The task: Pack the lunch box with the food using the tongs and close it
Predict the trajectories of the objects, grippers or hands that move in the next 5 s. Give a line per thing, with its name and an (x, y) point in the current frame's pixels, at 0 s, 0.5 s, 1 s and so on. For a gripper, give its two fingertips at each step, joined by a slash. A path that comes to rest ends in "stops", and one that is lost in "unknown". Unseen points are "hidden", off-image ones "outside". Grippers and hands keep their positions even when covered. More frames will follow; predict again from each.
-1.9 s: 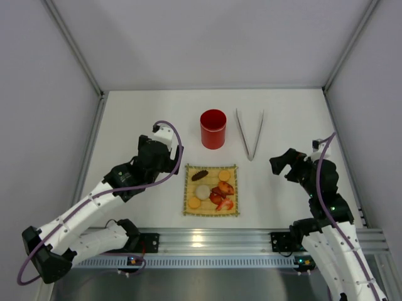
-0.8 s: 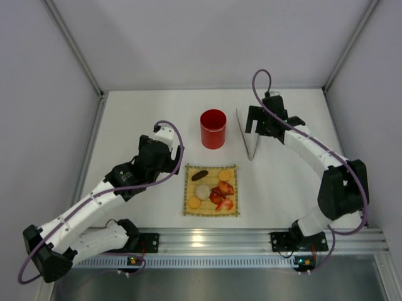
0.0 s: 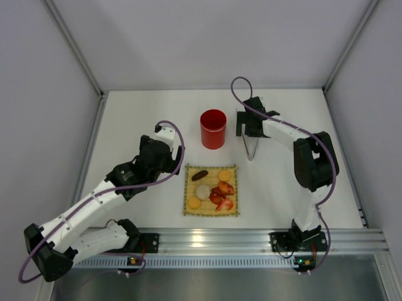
metal tongs: (250, 134) (250, 134) (249, 134) (253, 132) (259, 131) (260, 143) (246, 171) (230, 191) (223, 197) (221, 200) (220, 201)
left gripper: (144, 136)/(182, 146) (144, 136)/(182, 146) (144, 136)/(182, 146) (144, 136)/(182, 146) (144, 136)/(182, 146) (145, 138)/(182, 148) (136, 142)/(175, 150) (134, 145)/(174, 153) stops
right gripper: (238, 135)/(257, 136) (237, 139)/(259, 140) (239, 141)/(259, 141) (246, 142)/(261, 143) (254, 141)/(267, 143) (260, 158)/(271, 156) (250, 186)/(260, 180) (236, 206)/(244, 197) (228, 213)/(236, 203) (225, 216)/(234, 206) (225, 217)/(232, 207)

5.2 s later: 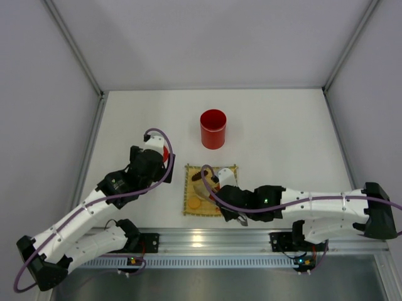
metal tongs: (220, 201) (219, 193) (231, 153) (228, 138) (226, 129) (227, 133) (225, 149) (223, 185) (221, 186) (218, 187) (217, 187)
white round bun: (203, 189) (200, 179) (214, 134) (214, 123) (213, 116) hidden hidden hidden hidden hidden hidden
right gripper: (225, 218)/(232, 208) (224, 209)/(232, 199) (235, 171)/(244, 164) (231, 154)/(241, 148) (228, 145)/(238, 140) (229, 152)/(240, 145) (229, 169)/(240, 160) (228, 201)/(237, 191) (225, 201)/(234, 191) (221, 201)/(230, 191) (220, 200)/(228, 191)

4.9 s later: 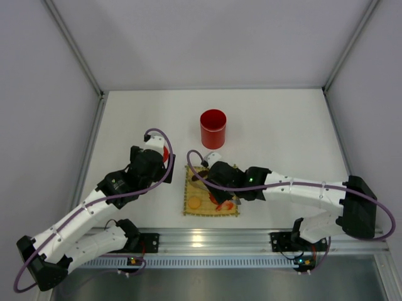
metal tongs: (216, 187) (219, 186) (220, 186) (220, 188) (219, 190) (224, 181) (235, 134) (228, 128) (226, 130) (229, 129) (222, 182)
dark brown sea cucumber: (200, 176) (200, 174) (201, 174) (202, 173) (205, 173) (210, 164) (223, 113) (217, 113) hidden hidden hidden
right gripper: (219, 201)/(227, 191) (223, 199)/(230, 190) (225, 200)/(233, 190) (223, 200)/(231, 192) (222, 200)/(230, 194) (227, 195)/(235, 189) (237, 150)/(247, 146) (229, 142)/(239, 138) (226, 143)/(238, 137) (231, 144)/(243, 138) (228, 197)/(237, 187)

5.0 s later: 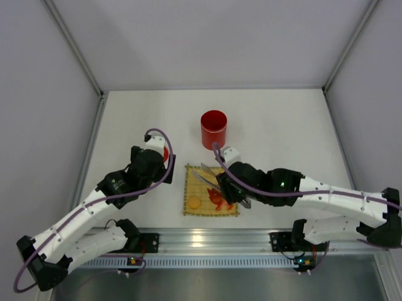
metal tongs: (222, 186) (215, 206) (214, 211) (214, 215) (217, 208) (220, 199) (233, 151) (232, 133) (229, 133) (233, 135) (236, 169)
round orange cracker: (194, 203) (194, 203) (194, 203) (194, 203) (197, 194) (200, 182) (217, 131) (220, 116) hidden (212, 130) (212, 130)
right gripper: (228, 201)/(237, 191) (221, 222)/(229, 211) (219, 226)/(227, 215) (219, 230)/(227, 219) (222, 225)/(230, 214) (226, 216)/(233, 206) (236, 170)/(246, 164) (234, 148)/(244, 143) (229, 147)/(241, 141) (235, 151)/(247, 144) (239, 186)/(250, 178)

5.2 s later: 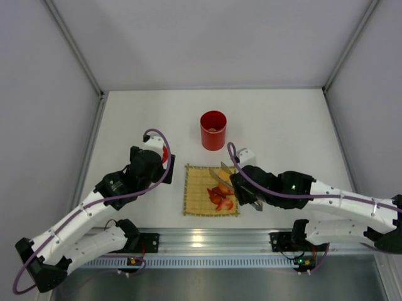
metal tongs: (236, 186) (238, 192) (240, 196) (238, 196) (235, 194) (233, 194) (231, 194) (229, 189) (225, 179) (230, 145) (228, 134)
round orange cracker: (224, 176) (224, 176) (224, 176) (224, 176) (223, 175) (222, 176) (221, 175) (219, 170) (214, 160) (220, 124) (217, 117)
right gripper: (240, 203)/(250, 194) (241, 209)/(252, 200) (243, 212)/(254, 203) (239, 211)/(251, 204) (235, 210)/(247, 203) (233, 210)/(245, 204) (231, 209)/(243, 203) (229, 204)/(241, 199) (226, 194)/(238, 189) (230, 162)/(241, 157) (226, 148)/(238, 144)

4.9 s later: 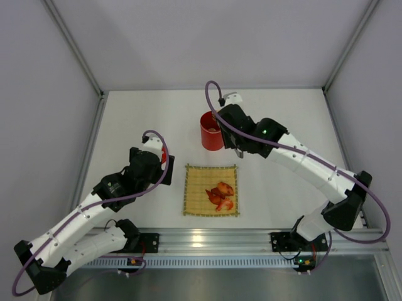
metal tongs: (228, 134) (224, 134) (235, 140) (249, 165) (250, 190) (246, 197) (243, 200) (241, 200) (241, 198) (236, 175) (231, 150)
orange-brown chicken wing: (225, 189) (225, 189) (225, 189) (225, 189) (225, 189) (225, 189) (225, 188) (224, 187) (225, 187) (223, 164) (219, 139)
right gripper: (227, 148)/(238, 144) (222, 148)/(234, 143) (234, 157)/(248, 150) (253, 182)/(265, 173) (254, 203)/(264, 193) (249, 210)/(260, 201) (246, 213)/(256, 204) (244, 214)/(254, 204) (245, 211)/(253, 203) (239, 188)/(248, 181) (232, 163)/(242, 157)

